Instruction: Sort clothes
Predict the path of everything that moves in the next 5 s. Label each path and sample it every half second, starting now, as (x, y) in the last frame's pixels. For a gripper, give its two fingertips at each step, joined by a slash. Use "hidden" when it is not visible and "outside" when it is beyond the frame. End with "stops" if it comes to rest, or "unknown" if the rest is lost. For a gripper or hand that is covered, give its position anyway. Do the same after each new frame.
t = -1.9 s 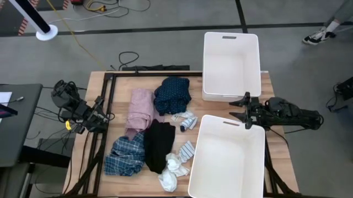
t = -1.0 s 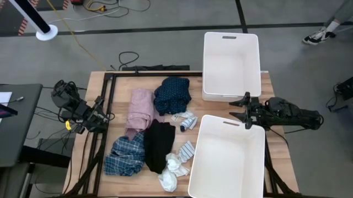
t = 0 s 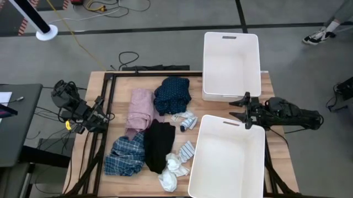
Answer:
robot's right gripper: (228, 113)/(229, 104) (228, 113)/(229, 104) (228, 113)/(229, 104) (228, 113)/(229, 104) (228, 113)/(229, 104) (228, 113)/(229, 104) (228, 113)/(229, 104) (228, 113)/(229, 104) (228, 113)/(229, 104) (229, 113)/(229, 103) (240, 103)/(238, 92)

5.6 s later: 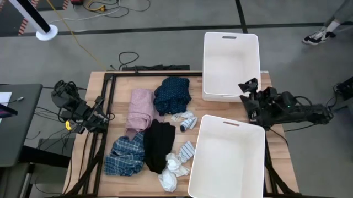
robot's left gripper: (110, 120)/(105, 127) (110, 120)/(105, 127) (110, 119)/(107, 126) (111, 119)/(107, 126) (111, 119)/(107, 126) (112, 117)/(108, 124) (113, 116)/(109, 122) stops
robot's right gripper: (238, 96)/(237, 85) (218, 98)/(217, 86) (195, 106)/(194, 92) (172, 118)/(168, 104) (158, 124)/(155, 112) (154, 105)/(154, 95) (151, 110)/(150, 100) (160, 100)/(162, 90) (167, 104)/(169, 92) (173, 103)/(175, 92) (175, 101)/(175, 100)

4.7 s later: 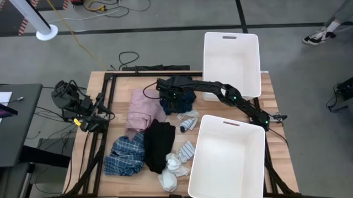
navy polka-dot shirt: (178, 96) (178, 96) (171, 97) (168, 96) (170, 99) (171, 102) (172, 104) (176, 101) (189, 103) (203, 118) (210, 128)
striped sock with dark toe: (188, 120) (189, 120) (187, 120) (187, 120) (187, 120) (187, 120) (188, 120) (188, 121) (189, 127) (190, 131) (190, 132)
robot's left gripper: (113, 114)/(110, 121) (113, 114)/(110, 121) (112, 102)/(110, 111) (121, 100)/(122, 116) (138, 94)/(143, 107) (161, 96)/(161, 108) (171, 101)/(170, 110) (170, 100)/(169, 110) (159, 97)/(157, 113) stops
robot's right gripper: (174, 101)/(175, 94) (174, 101)/(174, 100) (165, 93)/(165, 92) (162, 87)/(162, 86) (158, 93)/(158, 92) (159, 98)/(159, 97) (162, 103)/(162, 102) (170, 95)/(170, 94) (188, 88)/(188, 86) (215, 109)/(215, 108) (212, 136)/(212, 135)

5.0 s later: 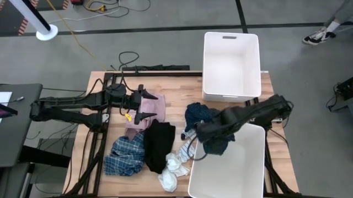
robot's left gripper: (158, 99)/(157, 114) (158, 100)/(157, 115) (158, 101)/(156, 116) (156, 103)/(154, 118) (156, 105)/(153, 120) (156, 108)/(153, 123) (155, 110)/(152, 124) (156, 109)/(153, 123) (165, 108)/(162, 122) (182, 109)/(181, 121) (194, 114)/(193, 125)
robot's right gripper: (212, 136)/(212, 135) (210, 149)/(211, 140) (206, 144)/(207, 131) (185, 119)/(187, 108) (191, 120)/(194, 110) (193, 122)/(196, 113) (195, 119)/(195, 119) (185, 110)/(185, 110) (184, 96)/(184, 96) (186, 99)/(186, 99) (186, 100)/(186, 100)

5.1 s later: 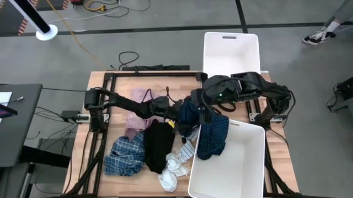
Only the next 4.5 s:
navy polka-dot shirt: (204, 126) (204, 128) (201, 124) (205, 131) (209, 138) (210, 147) stops
robot's left gripper: (195, 115)/(193, 125) (193, 119)/(193, 119) (190, 105)/(190, 105) (209, 118)/(209, 118) (218, 135)/(218, 135) (218, 144)/(218, 144) (220, 143)/(214, 149) (217, 137)/(209, 147) (215, 134)/(208, 144) (218, 132)/(210, 142)
robot's right gripper: (186, 101)/(186, 101) (188, 110)/(188, 110) (203, 119)/(203, 119) (208, 137)/(208, 137) (222, 165)/(222, 165) (223, 178)/(223, 171) (225, 180)/(226, 171) (221, 163)/(223, 154) (212, 148)/(215, 140) (210, 145)/(214, 138)

